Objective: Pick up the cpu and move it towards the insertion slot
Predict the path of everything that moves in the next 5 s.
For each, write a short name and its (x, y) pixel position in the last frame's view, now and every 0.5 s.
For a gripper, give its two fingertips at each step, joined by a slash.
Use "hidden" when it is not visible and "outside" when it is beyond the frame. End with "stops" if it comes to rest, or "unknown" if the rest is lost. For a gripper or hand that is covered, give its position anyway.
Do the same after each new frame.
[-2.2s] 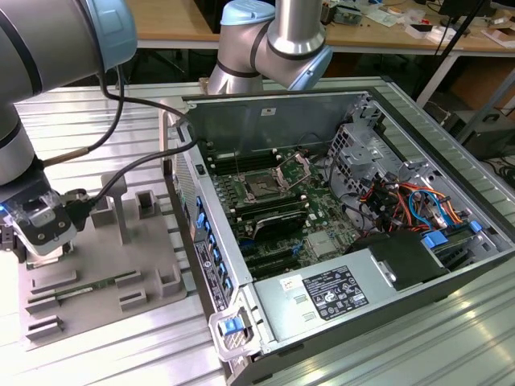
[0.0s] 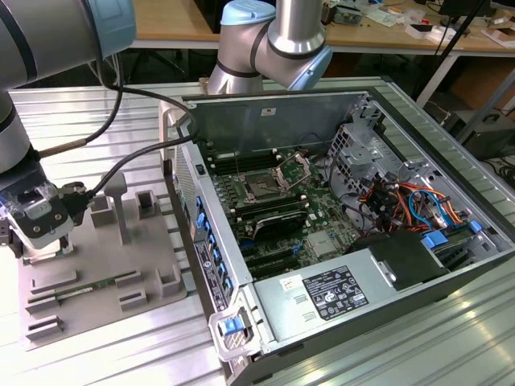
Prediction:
silver square CPU: (42, 247) (40, 244) (39, 242) (37, 240) (36, 238) (35, 237) (34, 235) (32, 232) (31, 229) (29, 226) (28, 223)
gripper: (63, 240)/(25, 250) (62, 239)/(24, 248) (61, 237)/(22, 246) (61, 235)/(21, 245) (60, 234)/(20, 244) (59, 232)/(19, 241) (58, 230)/(18, 240) (57, 229)/(16, 238) (56, 227)/(15, 237) (52, 218)/(9, 228) (51, 217)/(8, 226)

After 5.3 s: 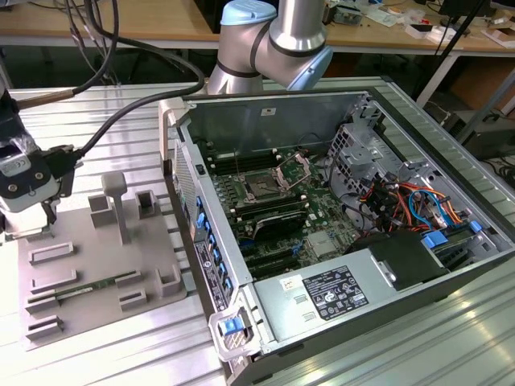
silver square CPU: (27, 221) (26, 220) (25, 218) (25, 217) (24, 216) (23, 215) (22, 214) (21, 214) stops
gripper: (51, 216)/(8, 226) (50, 215)/(7, 224) (50, 213)/(6, 223) (49, 212)/(5, 222) (49, 211)/(4, 221) (48, 210)/(4, 220) (48, 209)/(3, 219) (47, 208)/(2, 218) (47, 208)/(2, 217) stops

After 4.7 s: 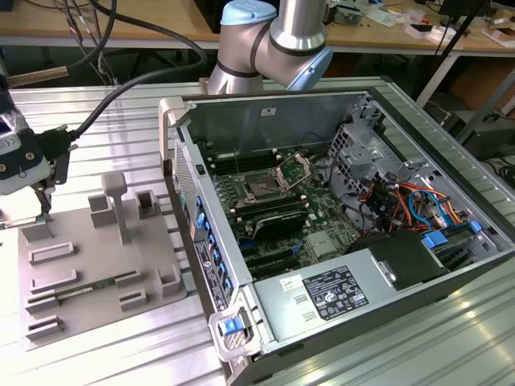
silver square CPU: (20, 211) (20, 210) (19, 208) (18, 207) (17, 207) (17, 205) (16, 203) (15, 202) (14, 200) stops
gripper: (46, 205)/(0, 215) (45, 204)/outside (45, 204)/outside (44, 203)/outside (44, 202)/outside (43, 201)/outside (43, 199)/outside (42, 197)/outside (41, 195)/outside stops

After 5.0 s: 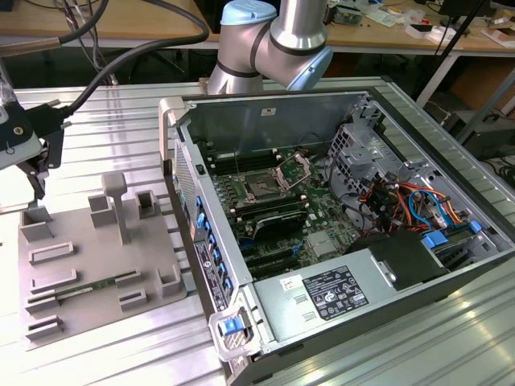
silver square CPU: (12, 197) (11, 196) (11, 195) (10, 194) (10, 193) (9, 191) (8, 189) (7, 187) (6, 185) stops
gripper: (39, 192)/outside (39, 191)/outside (39, 190)/outside (38, 190)/outside (37, 188)/outside (37, 186)/outside (36, 185)/outside (35, 183)/outside stops

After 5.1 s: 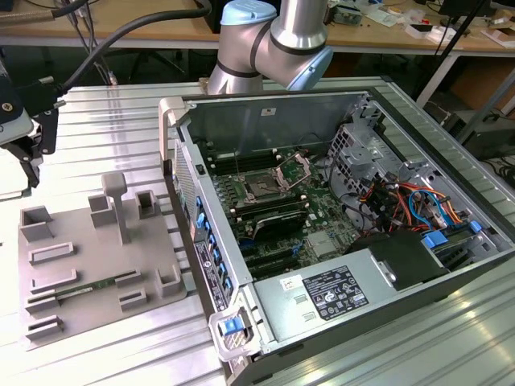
silver square CPU: (5, 183) (4, 182) (4, 180) (3, 178) (2, 176) (1, 174) (1, 171) (0, 169) stops
gripper: (34, 180)/outside (33, 178)/outside (32, 177)/outside (31, 175)/outside (30, 173)/outside (29, 171)/outside (28, 169)/outside (27, 167)/outside (26, 164)/outside stops

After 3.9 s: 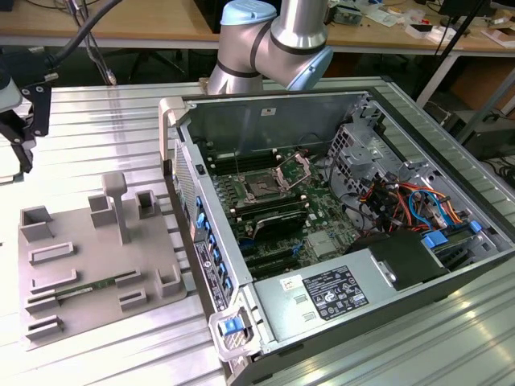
silver square CPU: (0, 167) (0, 166) (1, 165) (1, 165) (4, 164) (10, 163) (17, 163) (23, 162) (30, 161) (36, 160) (41, 160)
gripper: (26, 165)/outside (25, 163)/outside (25, 163)/outside (29, 162)/outside (35, 162)/outside (41, 161)/outside (47, 160)/outside (52, 160)/(0, 168) (59, 159)/(8, 167) (65, 158)/(14, 166) (69, 158)/(19, 166)

